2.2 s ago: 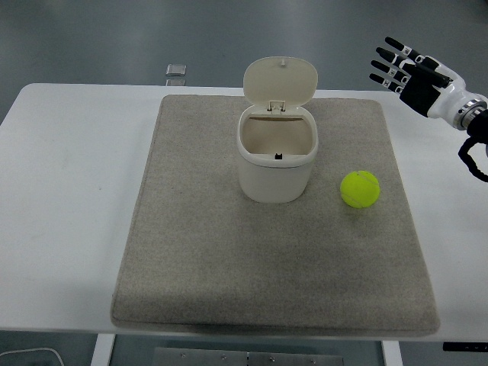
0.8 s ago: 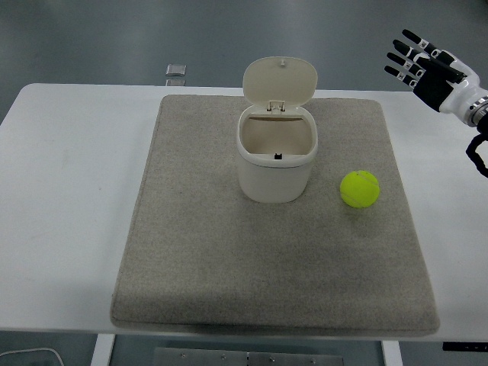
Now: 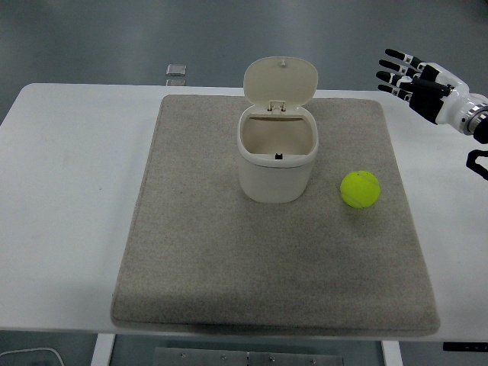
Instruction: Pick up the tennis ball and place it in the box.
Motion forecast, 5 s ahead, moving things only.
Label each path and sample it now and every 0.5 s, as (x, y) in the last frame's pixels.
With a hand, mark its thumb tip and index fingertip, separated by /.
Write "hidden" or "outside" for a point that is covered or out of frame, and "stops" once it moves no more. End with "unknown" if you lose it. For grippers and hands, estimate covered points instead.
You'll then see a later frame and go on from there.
yellow tennis ball: (360, 189) (360, 189) (360, 189) (360, 189) (360, 189) (360, 189) (360, 189) (359, 189) (359, 189) (359, 185) (363, 175)
black and white robot hand: (400, 86)/(386, 51) (391, 92)/(398, 56) (389, 130)/(381, 83) (381, 171)/(359, 120) (375, 200)/(345, 153) (373, 207)/(343, 161) (367, 208)/(340, 163) (364, 209)/(338, 164) (363, 209)/(338, 171) (362, 204)/(339, 170) (366, 195)/(343, 161)

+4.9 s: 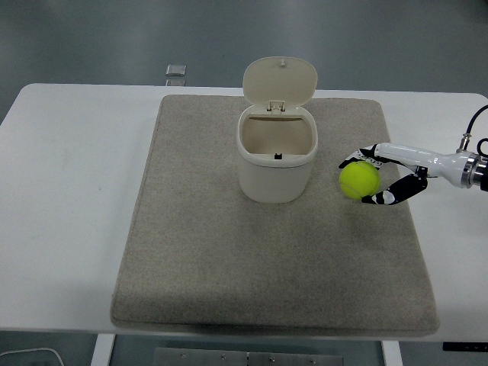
yellow tennis ball: (359, 181) (379, 153) (345, 137) (312, 127) (285, 125) (286, 123) (281, 146) (278, 153) stops
black and white robot hand: (361, 200)/(339, 167) (382, 176)/(357, 140) (349, 161)/(321, 124) (317, 151)/(287, 113) (291, 149)/(259, 110) (293, 145)/(263, 104) (299, 149)/(266, 104) (324, 150)/(290, 101) (367, 120)/(348, 69) (379, 79)/(381, 45) (383, 81)/(387, 63)

